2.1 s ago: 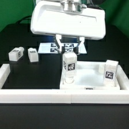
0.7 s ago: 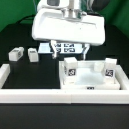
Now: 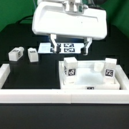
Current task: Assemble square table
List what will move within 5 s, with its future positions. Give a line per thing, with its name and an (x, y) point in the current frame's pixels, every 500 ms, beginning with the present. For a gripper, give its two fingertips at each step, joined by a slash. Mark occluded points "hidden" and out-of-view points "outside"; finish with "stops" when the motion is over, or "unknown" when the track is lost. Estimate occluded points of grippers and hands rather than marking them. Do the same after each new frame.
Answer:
white table leg: (71, 71) (71, 71) (71, 71) (71, 71) (71, 71) (71, 71) (71, 71) (72, 71) (74, 71) stops
white table leg: (110, 71) (110, 71) (110, 71) (110, 71) (110, 71) (110, 71) (110, 71) (111, 70) (112, 69) stops
gripper: (59, 53)/(82, 55) (58, 50)/(81, 51) (63, 53)/(86, 50) (61, 55)/(84, 52) (59, 66)/(82, 63) (61, 67)/(79, 64) (65, 66)/(75, 65) (66, 65)/(77, 66) (71, 65)/(80, 67) (71, 64)/(82, 69) (66, 64)/(88, 68)

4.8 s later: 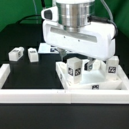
gripper: (67, 63)/(86, 69) (66, 65)/(89, 67) (65, 68)/(88, 64) (65, 69)/(84, 63) (69, 68)/(78, 65) (69, 68)/(78, 66) (70, 67)/(80, 68) (71, 66)/(80, 69) (65, 66)/(87, 69) (64, 68)/(88, 67) (65, 70)/(86, 65)

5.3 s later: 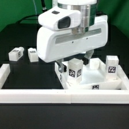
gripper: (65, 71)/(84, 65) (70, 69)/(78, 66) (70, 69)/(79, 67) (70, 68)/(81, 68) (71, 68)/(80, 70) (67, 67)/(85, 71) (65, 68)/(89, 68) (66, 71)/(87, 67) (66, 72)/(83, 66) (71, 70)/(79, 67) (70, 69)/(80, 68)

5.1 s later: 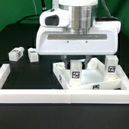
white table leg: (76, 73) (75, 73) (75, 73) (75, 73) (75, 73) (75, 73) (74, 73) stops
white table leg: (111, 67) (111, 67) (111, 67) (111, 67) (111, 67) (111, 67) (111, 68) (110, 69) (110, 69) (114, 73) (115, 75)
white square tabletop: (86, 74) (86, 74) (86, 74) (86, 74) (86, 74) (86, 74) (86, 74) (85, 75) (85, 75) (92, 77) (93, 77)
gripper: (70, 69)/(81, 69) (71, 67)/(80, 70) (71, 67)/(80, 70) (66, 68)/(90, 69) (66, 72)/(87, 67) (66, 73)/(84, 66) (66, 73)/(78, 66) (68, 71)/(76, 68) (67, 70)/(77, 69) (69, 69)/(80, 70) (68, 68)/(80, 71)

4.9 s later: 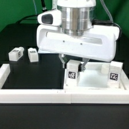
gripper: (69, 69)/(79, 70) (63, 68)/(87, 71) (63, 70)/(86, 67) (65, 69)/(86, 65) (63, 66)/(85, 63) (67, 61)/(88, 59) (66, 61)/(87, 59) (71, 59)/(92, 59) (73, 60)/(93, 59) (75, 59)/(95, 60) (80, 59)/(100, 60)

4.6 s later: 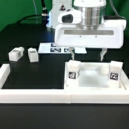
white table leg: (115, 74) (115, 74) (115, 74) (115, 74) (115, 74) (115, 74) (115, 74) (116, 73) (116, 73) (115, 72) (110, 66)
white square tabletop: (94, 77) (94, 77) (94, 77) (94, 77) (94, 77) (94, 77) (94, 77) (94, 77) (93, 77) (91, 76) (84, 73)
gripper: (77, 59)/(97, 60) (80, 59)/(100, 60) (81, 58)/(101, 61) (83, 56)/(97, 63) (88, 56)/(95, 64) (86, 60)/(92, 68) (84, 63)/(89, 72) (84, 66)/(86, 69) (83, 67)/(83, 69) (79, 67)/(80, 68) (68, 65)/(69, 66)

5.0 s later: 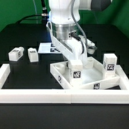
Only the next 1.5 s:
white table leg: (76, 73) (82, 69) (88, 65) (95, 61)
white table leg: (110, 66) (103, 60) (96, 55) (89, 50)
white square tabletop: (84, 73) (81, 71) (79, 69) (77, 67)
gripper: (68, 65)/(69, 66) (64, 66)/(65, 66) (52, 65)/(54, 66) (51, 66)/(53, 66)

